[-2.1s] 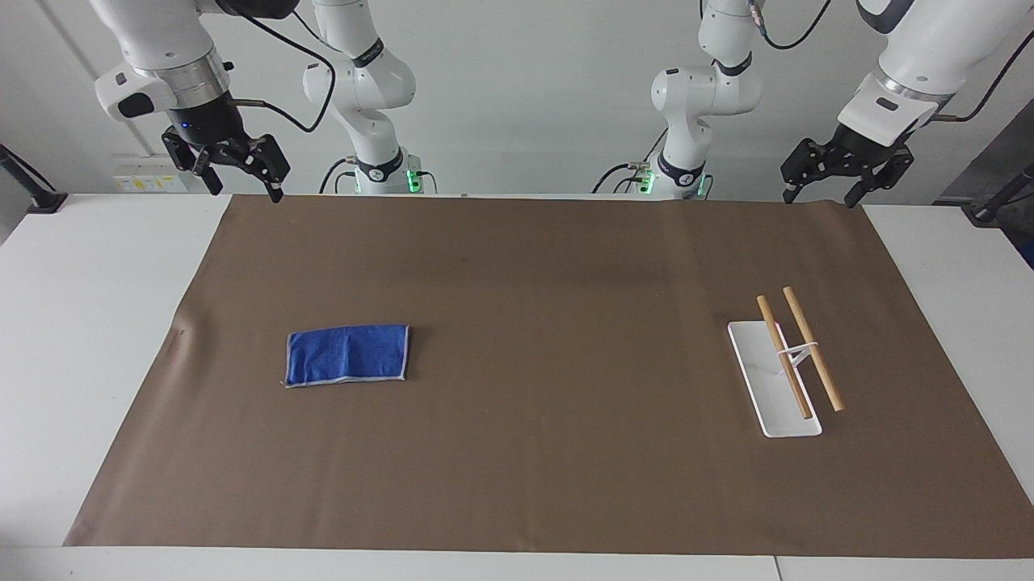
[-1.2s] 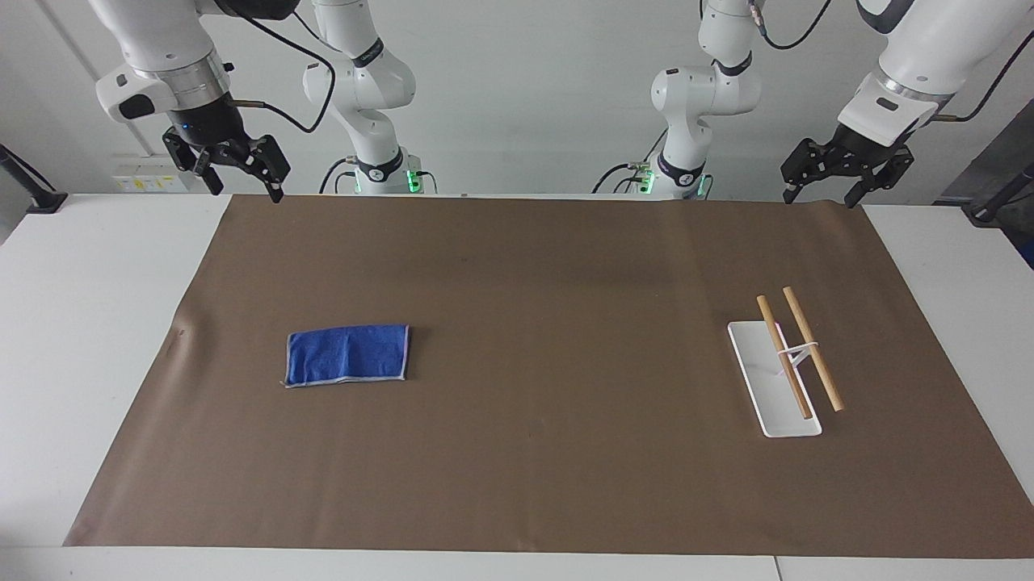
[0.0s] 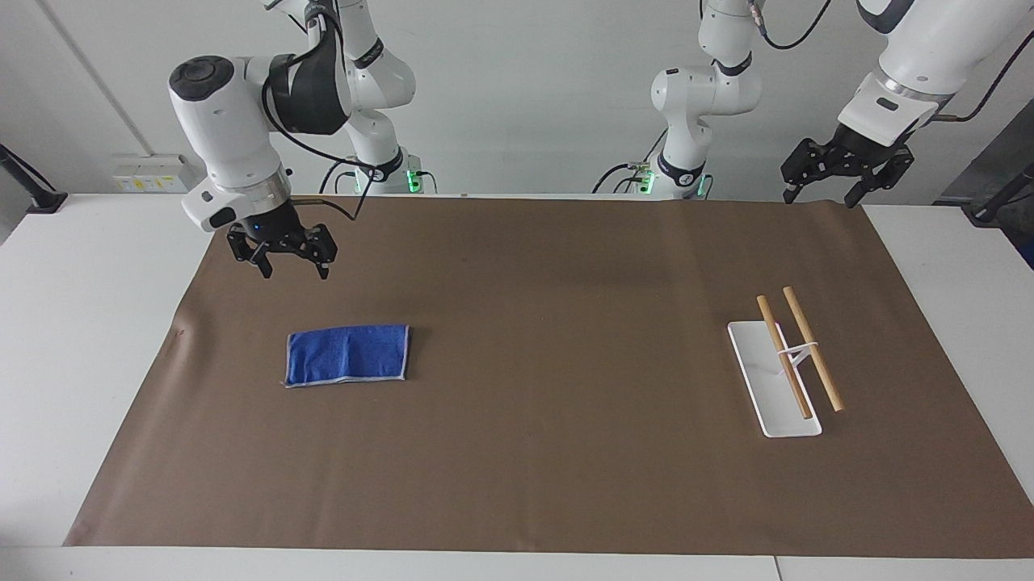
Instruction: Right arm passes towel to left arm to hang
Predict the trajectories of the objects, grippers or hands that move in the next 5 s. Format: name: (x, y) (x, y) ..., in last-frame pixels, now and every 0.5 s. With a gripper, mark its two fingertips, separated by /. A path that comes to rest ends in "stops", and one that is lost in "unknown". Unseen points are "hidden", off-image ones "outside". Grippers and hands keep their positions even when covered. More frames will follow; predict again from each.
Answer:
blue towel: (347, 355) (347, 355) (347, 355) (347, 355) (348, 355) (356, 358) (400, 358) (433, 350) (540, 312) (577, 290) (604, 271)
left gripper: (267, 278)/(325, 278) (295, 338)/(348, 335) (318, 361)/(367, 357) (318, 362)/(367, 357) (323, 363)/(367, 357) (345, 361)/(355, 358) (386, 348)/(393, 345) (417, 341)/(423, 336) (524, 304)/(529, 300) (560, 284)/(564, 279) (588, 265)/(593, 260)
right gripper: (788, 203)/(850, 208) (788, 203)/(850, 208) (788, 203)/(850, 208) (788, 203)/(850, 208) (788, 203)/(850, 208) (788, 203)/(850, 208) (788, 203)/(850, 208) (788, 203)/(850, 208) (788, 203)/(850, 208) (788, 203)/(850, 208) (755, 226)/(805, 227)

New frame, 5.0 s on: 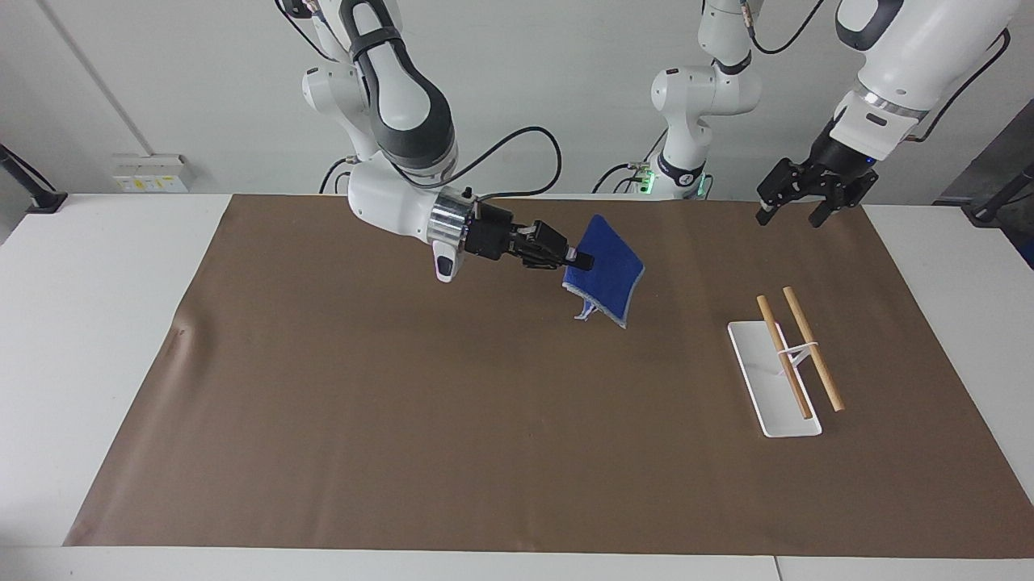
blue towel: (604, 271) (603, 271) (601, 273) (600, 274) (604, 277) (663, 312) (728, 345) (769, 361) (826, 362) (806, 365) (797, 369)
left gripper: (588, 265)/(593, 260) (588, 266)/(593, 261) (586, 268)/(591, 263) (585, 269)/(590, 265) (582, 273)/(587, 268) (556, 301)/(574, 288) (466, 345)/(509, 326) (408, 361)/(459, 346) (326, 317)/(388, 316) (232, 231)/(292, 241) (223, 215)/(281, 224)
right gripper: (763, 224)/(816, 226) (685, 248)/(693, 239) (635, 272)/(619, 242) (630, 289)/(623, 265) (632, 290)/(631, 279) (685, 309)/(685, 300) (767, 341)/(766, 331) (801, 355)/(799, 344) (895, 349)/(888, 339) (895, 356)/(854, 337) (920, 351)/(864, 333)

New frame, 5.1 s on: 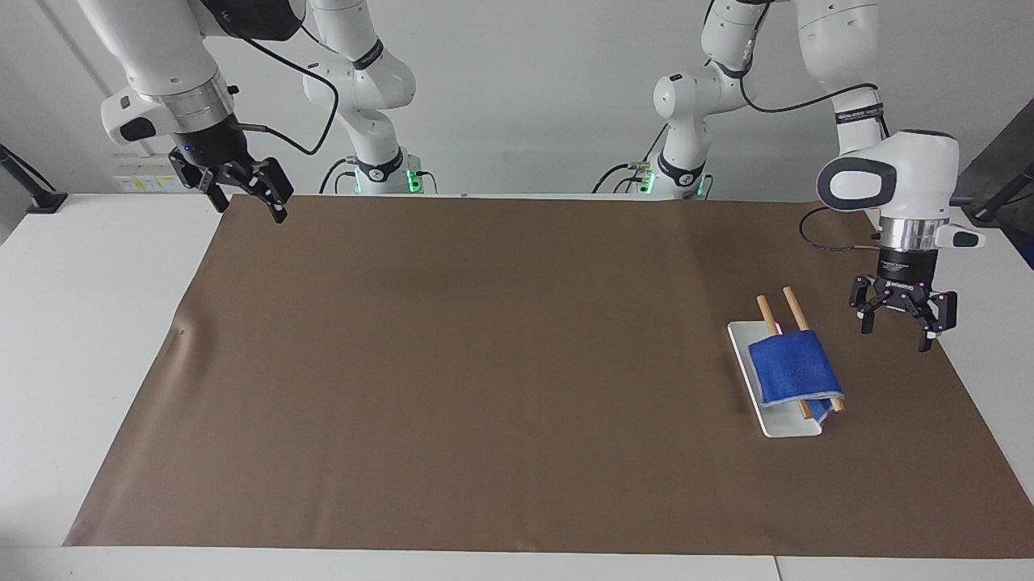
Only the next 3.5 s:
right gripper: (924, 350)/(866, 332) (903, 346)/(873, 329) (805, 329)/(821, 315) (775, 289)/(837, 286) (768, 240)/(836, 245) (758, 217)/(825, 225) (755, 212)/(820, 220) (759, 208)/(824, 215)

